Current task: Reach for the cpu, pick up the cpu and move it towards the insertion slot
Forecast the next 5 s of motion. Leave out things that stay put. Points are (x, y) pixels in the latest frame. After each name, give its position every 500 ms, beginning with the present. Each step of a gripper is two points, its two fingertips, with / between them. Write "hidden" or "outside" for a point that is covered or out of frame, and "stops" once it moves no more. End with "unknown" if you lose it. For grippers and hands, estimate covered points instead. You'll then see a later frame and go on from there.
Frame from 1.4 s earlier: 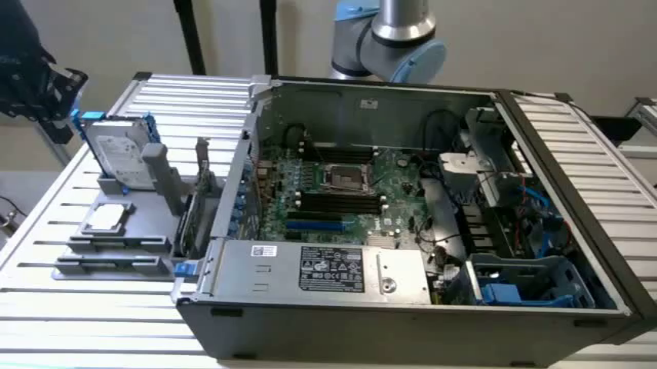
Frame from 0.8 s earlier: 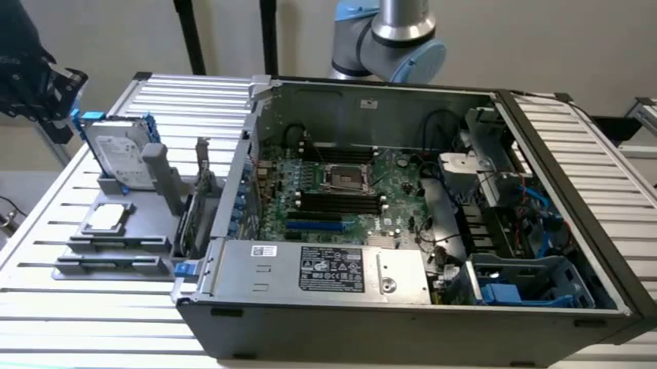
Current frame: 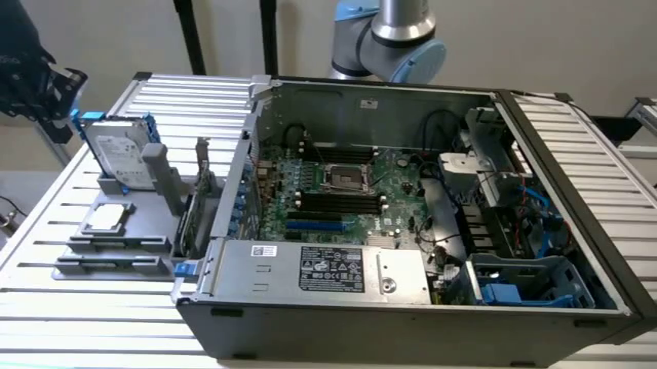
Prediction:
black two-finger gripper: (62, 140)/(66, 140) (60, 140)/(65, 140) (59, 140)/(63, 140) (58, 140)/(62, 140) (57, 139)/(62, 139) (49, 139)/(70, 139) (39, 138)/(78, 140) (33, 140)/(85, 142) (37, 146)/(86, 147) (39, 152)/(89, 153) (41, 159)/(90, 160)

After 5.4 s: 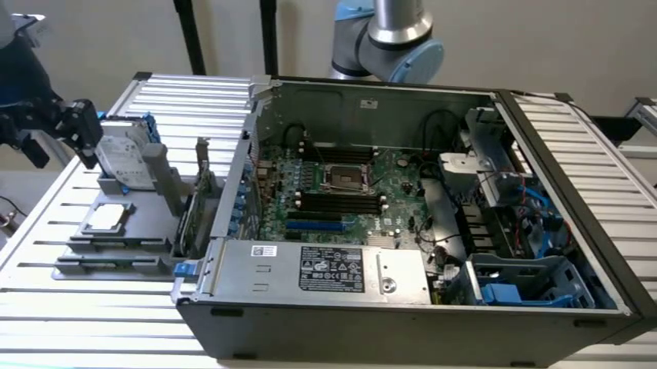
black two-finger gripper: (43, 165)/(91, 166) (46, 170)/(94, 171) (49, 175)/(96, 176) (52, 180)/(100, 181) (55, 184)/(102, 186) (58, 190)/(104, 191) (61, 194)/(106, 195) (64, 197)/(108, 199) (67, 201)/(111, 202) (70, 204)/(113, 205) (73, 207)/(116, 208)

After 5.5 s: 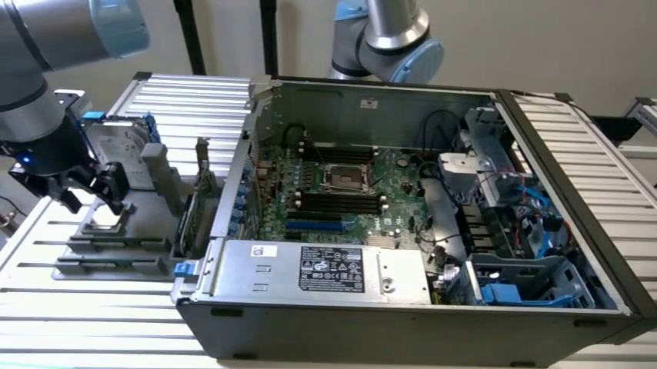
black two-finger gripper: (76, 210)/(118, 211) (78, 211)/(120, 213) (80, 213)/(122, 214) (81, 213)/(123, 214) (83, 214)/(124, 215) (84, 214)/(125, 215) (85, 215)/(127, 216) stops

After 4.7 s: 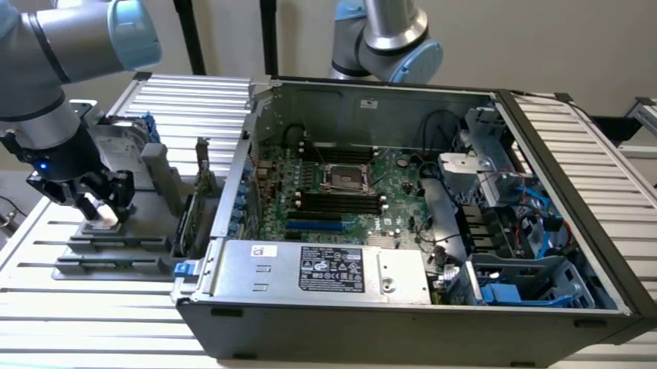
silver square CPU: (106, 217) (103, 212) (100, 207) (97, 202) (94, 194) (91, 183) (88, 172) (92, 160) (99, 148) (105, 136) (112, 124)
black two-finger gripper: (92, 218)/(123, 219) (89, 213)/(120, 214) (86, 208)/(117, 209) (82, 203)/(114, 204) (78, 195)/(111, 196) (74, 184)/(108, 185) (70, 172)/(105, 173) (74, 160)/(111, 162) (80, 148)/(118, 150) (86, 136)/(126, 138) (92, 124)/(133, 126)

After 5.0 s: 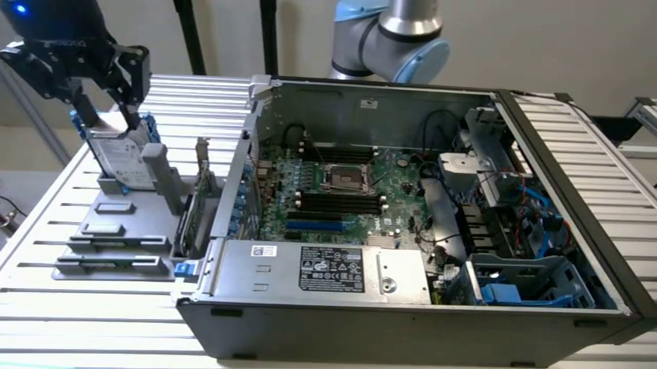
silver square CPU: (112, 124) (130, 121) (148, 120) (167, 119) (185, 118) (203, 117) (222, 117) (240, 117) (259, 117) (277, 117) (295, 118)
black two-finger gripper: (92, 124)/(133, 126) (110, 121)/(152, 123) (128, 119)/(170, 122) (146, 118)/(188, 120) (165, 117)/(206, 119) (183, 117)/(224, 119) (202, 117)/(243, 119) (220, 117)/(261, 119) (238, 118)/(279, 120) (256, 119)/(297, 121) (274, 119)/(315, 121)

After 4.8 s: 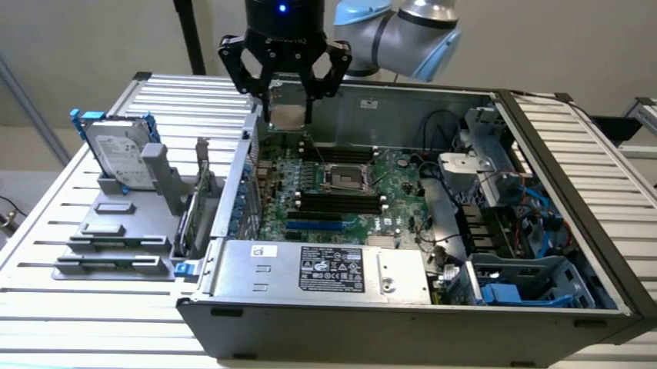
silver square CPU: (288, 118) (306, 118) (324, 118) (338, 117) (347, 114) (350, 109) (352, 104) (352, 100) (353, 97) stops
black two-finger gripper: (267, 119)/(308, 121) (286, 120)/(326, 122) (304, 120)/(344, 122) (319, 119)/(358, 121) (328, 115)/(366, 118) (331, 111)/(369, 113) (333, 106)/(371, 108) (333, 101)/(370, 103) (334, 98)/(370, 100) stops

